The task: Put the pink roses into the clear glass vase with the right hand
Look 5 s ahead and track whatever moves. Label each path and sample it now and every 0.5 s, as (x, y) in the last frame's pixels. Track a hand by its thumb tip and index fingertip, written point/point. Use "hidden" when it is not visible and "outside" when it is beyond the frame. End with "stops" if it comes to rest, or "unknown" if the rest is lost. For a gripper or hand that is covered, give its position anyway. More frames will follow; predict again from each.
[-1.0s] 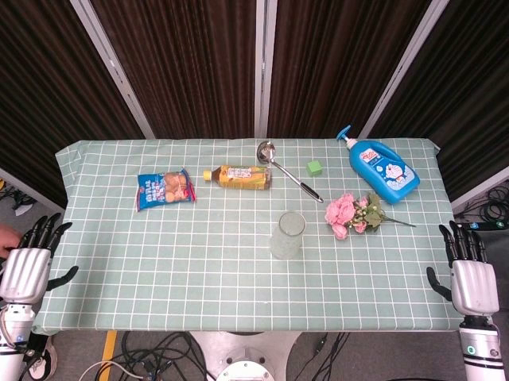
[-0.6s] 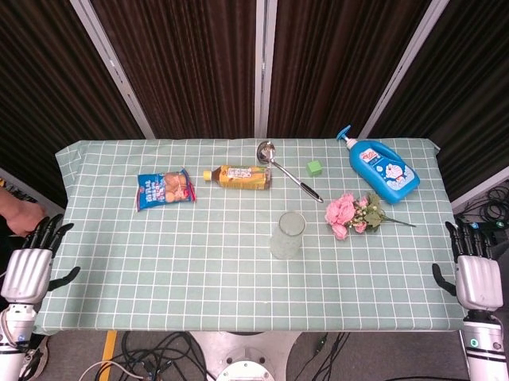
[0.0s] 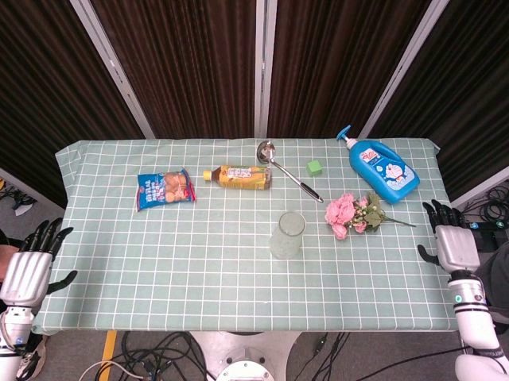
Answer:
pink rose bouquet: (358, 215) (358, 215) (358, 215) (356, 213) (356, 211) (357, 204) (350, 183) (328, 184) (311, 193) (301, 197) (292, 206)
left robot hand: (76, 271)/(72, 229) (72, 271)/(68, 229) (70, 273)/(66, 230) (66, 274)/(62, 231) (64, 273)/(59, 230) (64, 272)/(58, 230) (65, 272)/(59, 228) (65, 271)/(59, 228) (63, 272)/(56, 230) (61, 273)/(55, 230) (58, 274)/(54, 231)
right robot hand: (419, 245)/(424, 203) (387, 234)/(387, 187) (364, 231)/(361, 185) (351, 227)/(348, 184) (350, 224)/(348, 185) (351, 215)/(351, 181) (346, 199)/(339, 158) (330, 208)/(311, 155) (314, 218)/(291, 163) (305, 220)/(282, 170) (299, 225)/(275, 179)

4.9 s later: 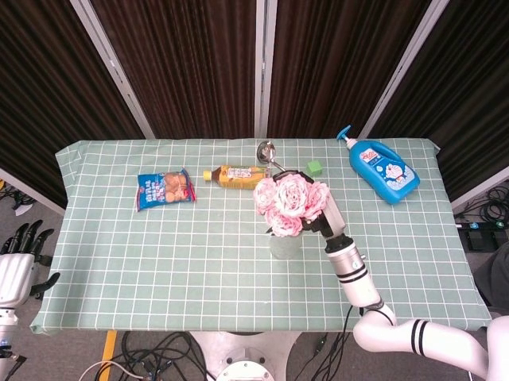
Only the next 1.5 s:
pink rose bouquet: (291, 205) (295, 213) (290, 224) (293, 229)
right robot hand: (298, 224)/(273, 179) (302, 230)/(283, 178) (306, 238)/(296, 174) (326, 240)/(336, 176)

